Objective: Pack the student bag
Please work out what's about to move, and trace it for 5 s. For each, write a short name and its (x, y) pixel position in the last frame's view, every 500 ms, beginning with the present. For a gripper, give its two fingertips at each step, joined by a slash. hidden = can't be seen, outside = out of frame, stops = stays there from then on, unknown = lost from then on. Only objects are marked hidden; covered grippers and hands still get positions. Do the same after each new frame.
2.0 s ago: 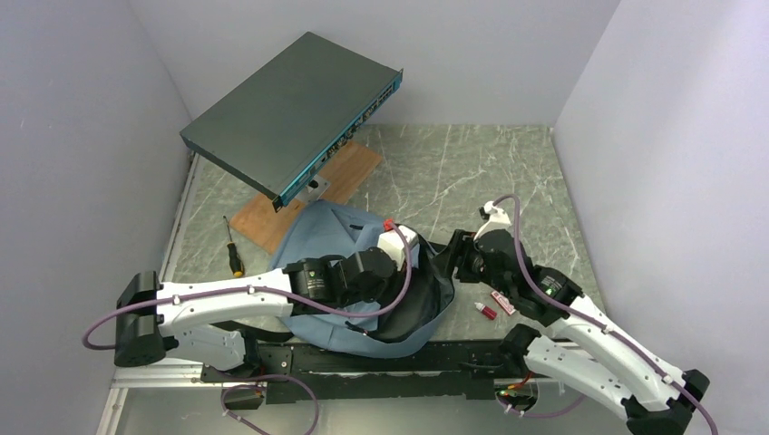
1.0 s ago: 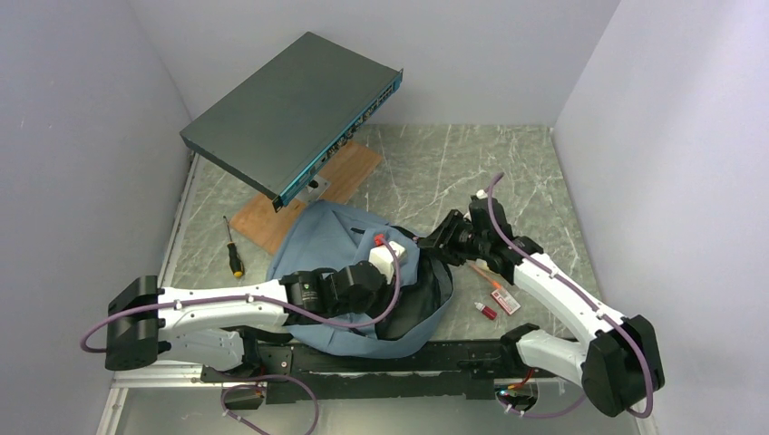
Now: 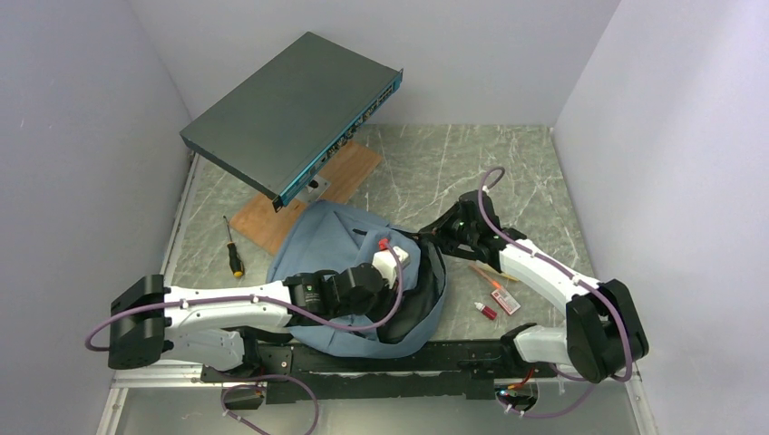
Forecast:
robot's left gripper: (398, 306)/(398, 306) (379, 285)/(406, 309) (384, 232)/(412, 247) (387, 232)/(413, 245) (394, 223)/(419, 238) (392, 226)/(415, 247) (385, 247)/(404, 269) (388, 254)/(408, 275) (393, 218)/(417, 243) (421, 226)/(432, 251) (424, 236)/(428, 245)
robot's right gripper: (422, 231)/(423, 232) (424, 229)/(424, 229) (432, 224)/(432, 224) (462, 248)/(462, 248) (452, 244)/(464, 245) (435, 228)/(453, 231) (433, 239)/(438, 242) (435, 239)/(435, 239) (441, 244)/(441, 244) stops

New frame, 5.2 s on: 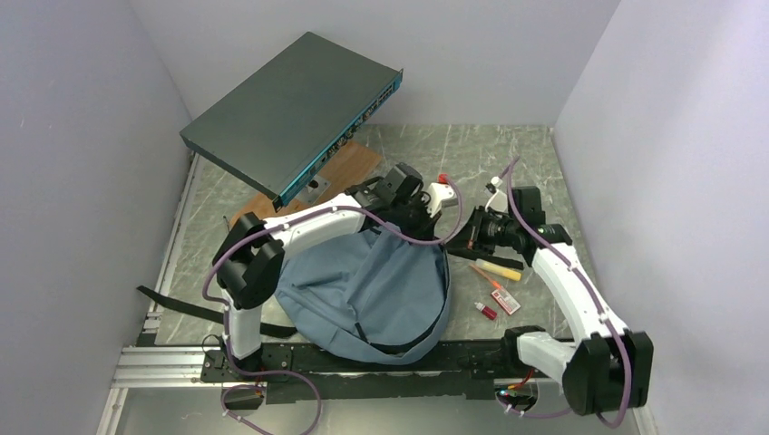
robot's left gripper: (431, 239)/(431, 239) (419, 214)/(419, 214) (413, 221)/(415, 223) (389, 222)/(405, 237) (385, 256)/(405, 273) (375, 264)/(395, 281) (364, 271)/(384, 286) (355, 275)/(375, 290) (342, 277)/(363, 292) (339, 282)/(359, 297) (338, 285)/(359, 300)
robot's right gripper: (448, 246)/(448, 246) (455, 262)/(455, 262) (445, 234)/(454, 236) (433, 235)/(447, 237) (421, 272)/(451, 279) (435, 280)/(438, 281) (421, 250)/(421, 250) (430, 272)/(450, 272) (379, 301)/(402, 294) (406, 324)/(434, 317) (379, 307)/(403, 301)

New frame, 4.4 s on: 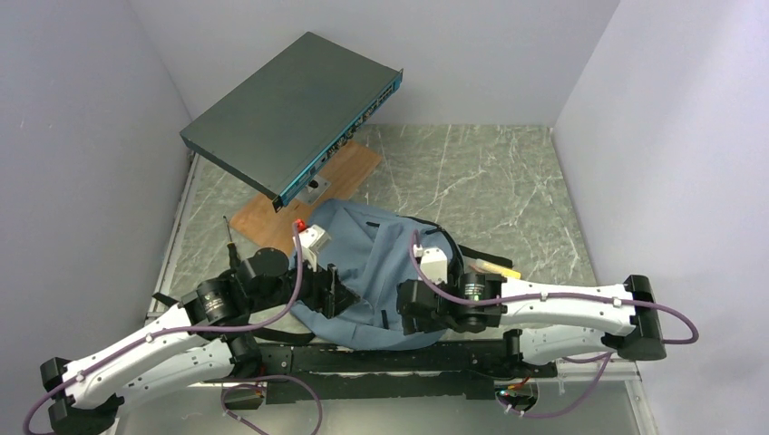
robot's left gripper: (339, 281)/(359, 297) (339, 285)/(359, 300) (336, 284)/(357, 299) (336, 285)/(358, 300) (337, 285)/(360, 300) (341, 295)/(361, 310) (359, 316)/(376, 337) (351, 321)/(372, 335) (342, 315)/(365, 330) (395, 283)/(412, 308) (412, 308)/(414, 310)
robot's right gripper: (405, 321)/(433, 315) (383, 316)/(411, 307) (370, 304)/(385, 300) (379, 318)/(391, 313) (380, 322)/(387, 319) (383, 314)/(383, 314) (384, 308)/(384, 308) (409, 309)/(409, 309) (453, 288)/(453, 288) (437, 280)/(437, 280) (444, 284)/(444, 284)

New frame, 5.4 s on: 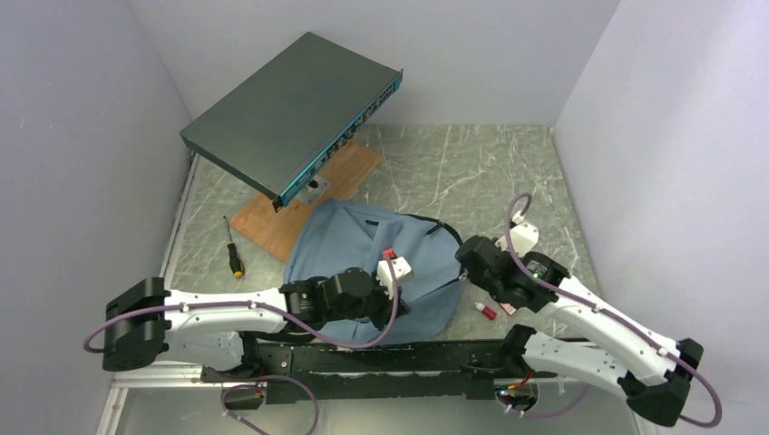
robot's left gripper: (408, 310)/(408, 310) (409, 319)/(409, 319) (434, 300)/(447, 325) (446, 283)/(453, 291) (437, 294)/(437, 294) (438, 297)/(438, 297) (439, 305)/(439, 305) (444, 310)/(444, 310) (445, 309)/(445, 309) (442, 304)/(447, 312) (443, 267)/(458, 285)
robot's right gripper: (478, 268)/(478, 268) (476, 230)/(476, 230) (467, 220)/(467, 220) (466, 222)/(466, 222) (452, 212)/(452, 212) (446, 209)/(446, 209) (454, 218)/(454, 218) (444, 222)/(444, 222) (448, 217)/(448, 217) (454, 213)/(454, 213) (445, 207)/(453, 208)

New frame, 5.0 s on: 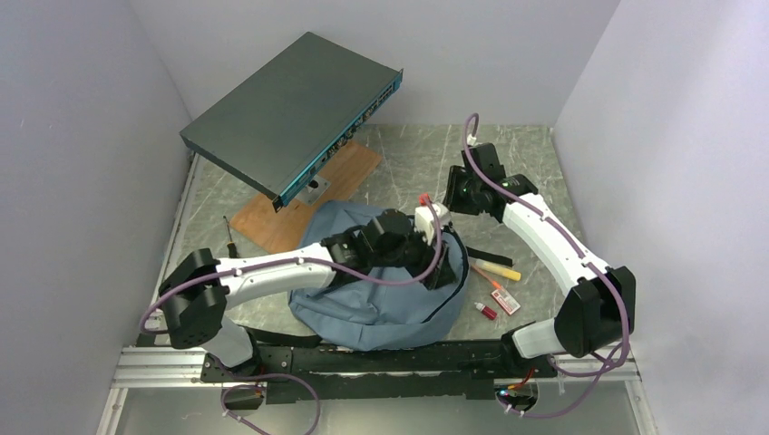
robot's left gripper: (442, 263)/(458, 280) (434, 227)/(453, 236) (441, 211)/(460, 217) (446, 216)/(456, 219) (442, 218)/(442, 218) (423, 212)/(432, 215) (389, 193)/(416, 209) (340, 235)/(365, 258) (319, 255)/(344, 277) (328, 256)/(353, 276) (361, 232)/(386, 251)
robot's right gripper: (444, 206)/(455, 208) (451, 224)/(476, 229) (449, 246)/(468, 250) (450, 252)/(466, 256) (460, 254)/(461, 254) (462, 251)/(462, 251) (456, 212)/(472, 216) (404, 211)/(425, 199) (378, 216)/(394, 214) (396, 227)/(396, 227) (406, 228)/(406, 228)

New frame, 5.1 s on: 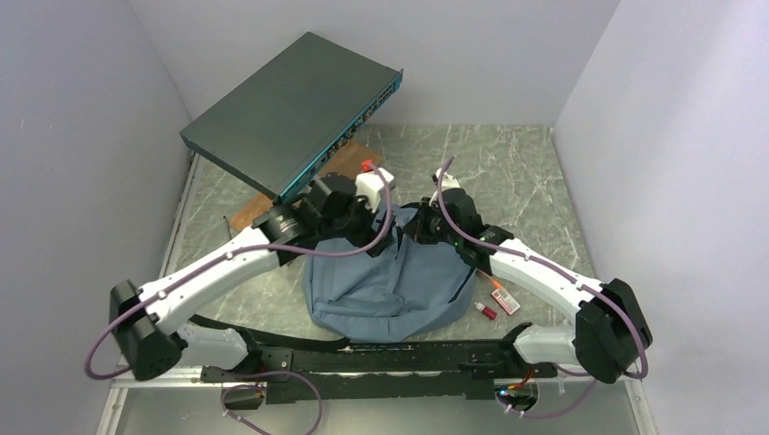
robot's left gripper: (369, 220)/(393, 241) (378, 223)/(400, 244) (383, 223)/(395, 236) (384, 222)/(395, 235) (388, 230)/(388, 230) (393, 252)/(393, 252) (389, 288)/(389, 288) (385, 304)/(385, 304) (373, 305)/(375, 308) (362, 284)/(380, 309) (351, 276)/(368, 305)
robot's right gripper: (405, 228)/(405, 228) (406, 230)/(406, 230) (406, 230)/(406, 230) (406, 230)/(406, 230) (405, 230)/(405, 230) (402, 228)/(402, 228) (403, 227)/(403, 227) (403, 229)/(403, 229) (469, 215)/(491, 225) (484, 262)/(503, 277) (494, 298)/(503, 320)

